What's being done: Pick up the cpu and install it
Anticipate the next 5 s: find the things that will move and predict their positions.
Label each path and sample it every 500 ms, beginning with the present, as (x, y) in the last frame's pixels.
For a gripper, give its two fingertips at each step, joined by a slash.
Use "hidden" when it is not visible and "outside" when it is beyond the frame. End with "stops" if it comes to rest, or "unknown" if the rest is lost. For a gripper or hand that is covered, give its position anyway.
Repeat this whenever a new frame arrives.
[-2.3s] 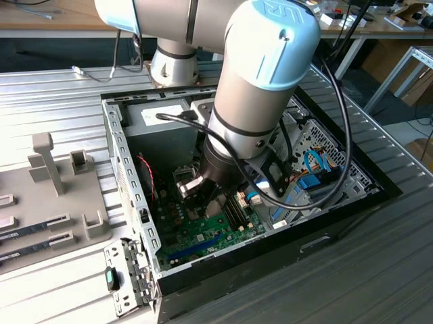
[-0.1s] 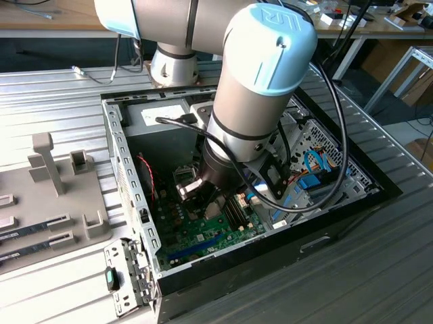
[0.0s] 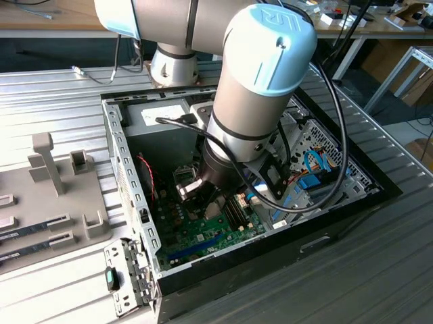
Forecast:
square silver CPU: (213, 210) (213, 210) (214, 210) (216, 209) (216, 209) (215, 208) (215, 207) (215, 207) (211, 205) (209, 206) (204, 206)
gripper: (218, 205)/(199, 212) (218, 205)/(200, 213) (219, 205)/(201, 212) (221, 204)/(203, 211) (223, 203)/(205, 210) (223, 203)/(205, 210) (223, 203)/(204, 210) (221, 202)/(202, 209) (217, 199)/(199, 206) (216, 202)/(197, 207) (209, 202)/(190, 207)

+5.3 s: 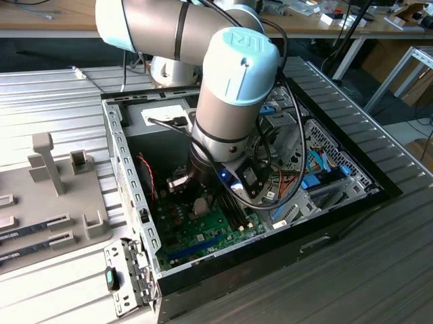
gripper: (207, 203)/(189, 208) (206, 205)/(188, 210) (205, 205)/(187, 210) (204, 205)/(186, 211) (204, 205)/(186, 210) (204, 205)/(186, 211) (206, 204)/(185, 210) (206, 200)/(185, 206) (204, 201)/(191, 205) (207, 200)/(207, 200) (212, 197)/(212, 197)

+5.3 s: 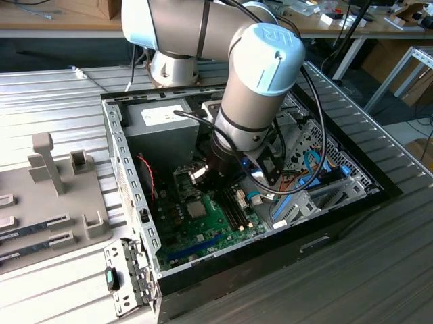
gripper: (212, 196)/(212, 196) (212, 196)/(212, 196) (210, 196)/(209, 196) (209, 196)/(209, 196) (211, 195)/(211, 195) (205, 198)/(205, 198) (202, 202)/(202, 202) (199, 204)/(198, 204) (197, 206)/(197, 207) stops

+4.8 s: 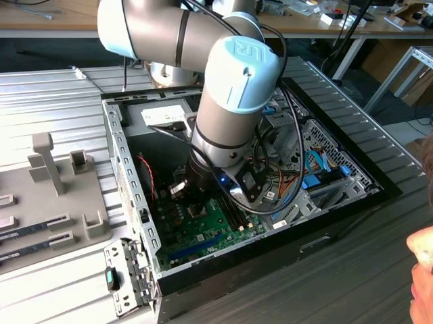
gripper: (196, 208)/(195, 208) (196, 209)/(195, 209) (196, 209)/(195, 209) (196, 210)/(195, 210) (196, 210)/(195, 210) (196, 210)/(196, 210) (197, 208)/(197, 208) (204, 205)/(203, 205) (211, 201)/(211, 201) (216, 194)/(215, 194) (216, 192)/(216, 192)

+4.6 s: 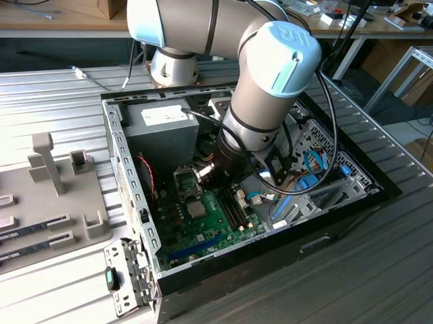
gripper: (216, 193)/(216, 193) (216, 192)/(216, 192) (216, 192)/(216, 192) (216, 191)/(215, 191) (210, 179)/(210, 179) (207, 176)/(206, 176) (204, 178)/(204, 178) (205, 174)/(205, 175) (205, 171)/(205, 172) stops

